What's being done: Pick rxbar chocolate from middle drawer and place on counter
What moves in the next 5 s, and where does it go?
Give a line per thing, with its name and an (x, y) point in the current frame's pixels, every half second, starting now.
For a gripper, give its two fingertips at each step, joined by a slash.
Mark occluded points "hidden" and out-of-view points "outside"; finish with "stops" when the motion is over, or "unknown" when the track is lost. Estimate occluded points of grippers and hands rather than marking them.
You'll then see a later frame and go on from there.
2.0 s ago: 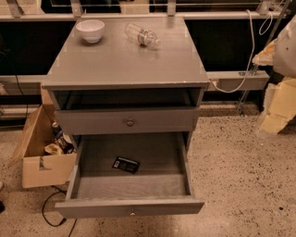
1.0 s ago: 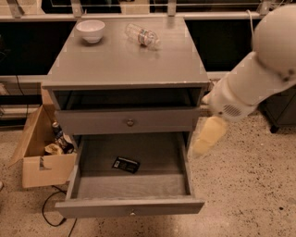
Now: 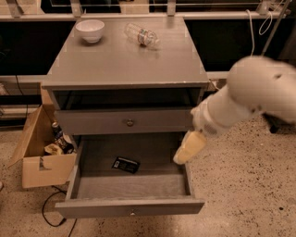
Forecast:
robot gripper: (176, 162)/(191, 112) (161, 172)/(178, 130) (146, 168)/(165, 130) (143, 170)/(162, 133) (136, 175)/(152, 142) (127, 178)/(142, 146) (119, 181)/(131, 150) (119, 179)/(130, 153) (118, 178)/(129, 156) (121, 172)/(128, 157) (122, 169)/(127, 158)

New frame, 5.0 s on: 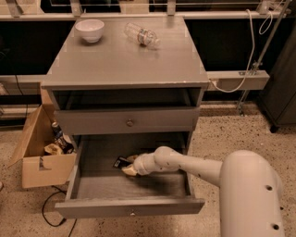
black rxbar chocolate bar: (127, 166) (139, 163) (152, 160) (160, 158) (157, 145) (151, 122) (144, 94) (145, 90) (148, 79) (157, 52) (162, 45)
robot gripper: (122, 169)/(127, 158) (134, 168)/(140, 155) (146, 166)/(154, 152) (154, 165)/(162, 150) (151, 151)/(158, 136) (145, 129)/(151, 112) (138, 102)/(144, 83) (138, 98)/(144, 79) (142, 87)/(149, 68) (150, 60)/(160, 44) (155, 50)/(167, 36)

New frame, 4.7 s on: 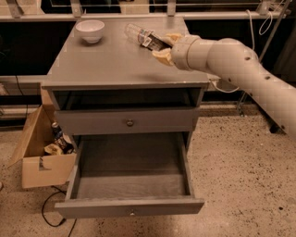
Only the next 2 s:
black rxbar chocolate bar: (160, 45) (164, 44) (166, 47) (166, 50) (163, 51)
robot gripper: (153, 53)/(164, 37) (156, 48)/(169, 35) (159, 49)/(171, 37) (160, 51)/(171, 40) (157, 52)/(168, 40)

